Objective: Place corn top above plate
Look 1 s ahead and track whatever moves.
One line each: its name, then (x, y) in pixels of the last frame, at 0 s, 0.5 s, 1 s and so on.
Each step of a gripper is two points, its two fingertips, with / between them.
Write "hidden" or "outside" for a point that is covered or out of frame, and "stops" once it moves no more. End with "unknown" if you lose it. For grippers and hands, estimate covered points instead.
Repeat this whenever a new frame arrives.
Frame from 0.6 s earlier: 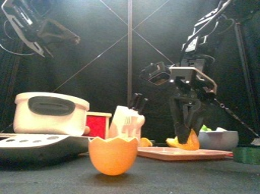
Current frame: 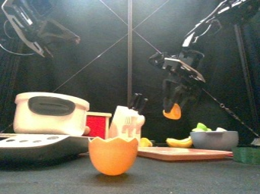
orange-yellow toy corn piece: (172, 111) (168, 131) (161, 141)
right gripper: (167, 112)/(179, 109) (162, 132)/(174, 129) (156, 138)/(169, 138)

